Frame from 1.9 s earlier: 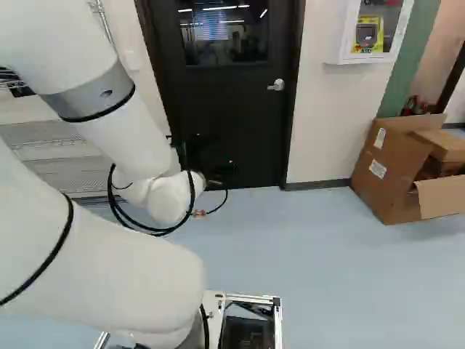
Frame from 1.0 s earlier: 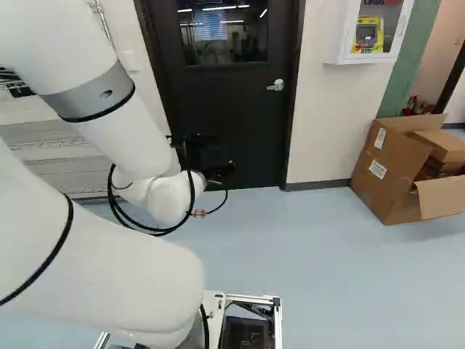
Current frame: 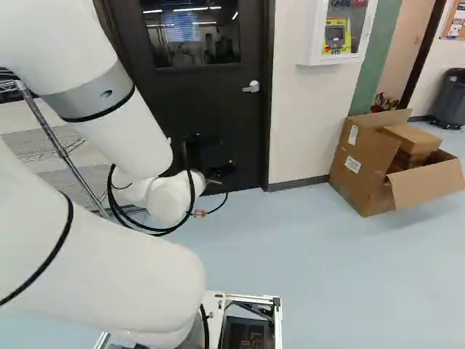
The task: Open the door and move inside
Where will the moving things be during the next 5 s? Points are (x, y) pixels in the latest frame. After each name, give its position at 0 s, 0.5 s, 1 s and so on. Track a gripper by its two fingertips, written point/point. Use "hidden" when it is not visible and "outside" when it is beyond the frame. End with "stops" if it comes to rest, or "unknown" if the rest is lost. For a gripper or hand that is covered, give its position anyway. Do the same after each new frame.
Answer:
black door with window and lever handle: (195, 95) (187, 97) (182, 99) (177, 100) (172, 102) (169, 104) (175, 106) (182, 108) (177, 111) stops

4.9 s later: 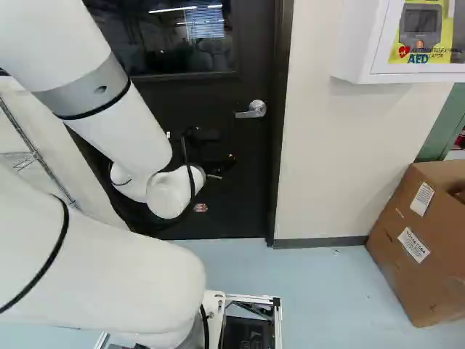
black robot gripper: (193, 158)/(232, 158) (193, 146)/(232, 146) (193, 135)/(232, 135) (194, 125)/(232, 125) (196, 114)/(233, 114) (200, 107)/(236, 108) (204, 100)/(238, 102) (206, 100)/(239, 102) (208, 107)/(239, 109) (209, 117)/(240, 119) (211, 125)/(241, 127)

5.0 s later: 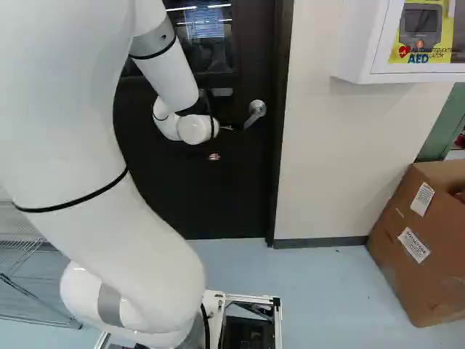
black robot gripper: (211, 125)/(241, 127) (213, 132)/(242, 134) (211, 132)/(242, 134) (209, 132)/(243, 133) (207, 130)/(243, 131) (205, 121)/(244, 122) (206, 110)/(245, 111) (214, 100)/(248, 100) (218, 103)/(250, 103) (220, 110)/(251, 111) (222, 118)/(252, 119)

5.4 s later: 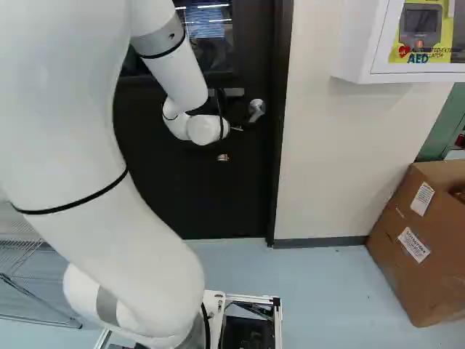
black door with window and lever handle: (174, 112) (174, 111) (174, 111) (172, 111) (171, 110) (169, 109) (167, 108) (165, 107) (164, 107) (161, 106) (158, 105)
black robot gripper: (223, 124)/(253, 126) (225, 131)/(254, 132) (225, 129)/(253, 135) (222, 126)/(250, 132) (220, 122)/(246, 130) (217, 119)/(243, 127) (214, 117)/(239, 125) (211, 116)/(235, 123) (206, 116)/(229, 120) (200, 116)/(223, 119) (199, 117)/(221, 119)

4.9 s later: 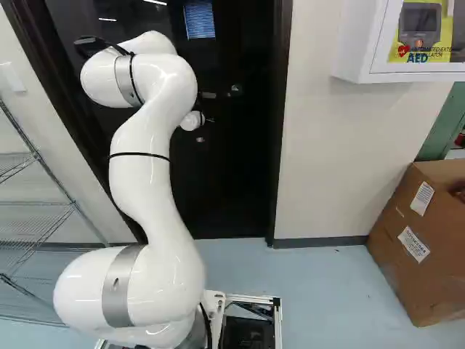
black robot gripper: (198, 116)/(221, 119) (200, 117)/(224, 119) (202, 118)/(227, 120) (203, 119)/(229, 120) (203, 120)/(230, 120) (199, 123)/(227, 121) (194, 127)/(224, 124) (191, 130)/(223, 127) (191, 132)/(223, 129) stops

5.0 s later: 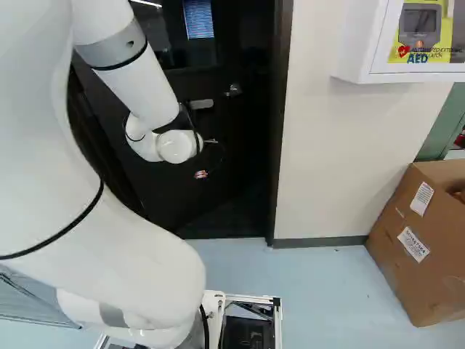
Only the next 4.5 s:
black door with window and lever handle: (156, 105) (155, 107) (153, 111) (152, 115) (151, 120) (149, 125) (147, 130) (146, 134) stops

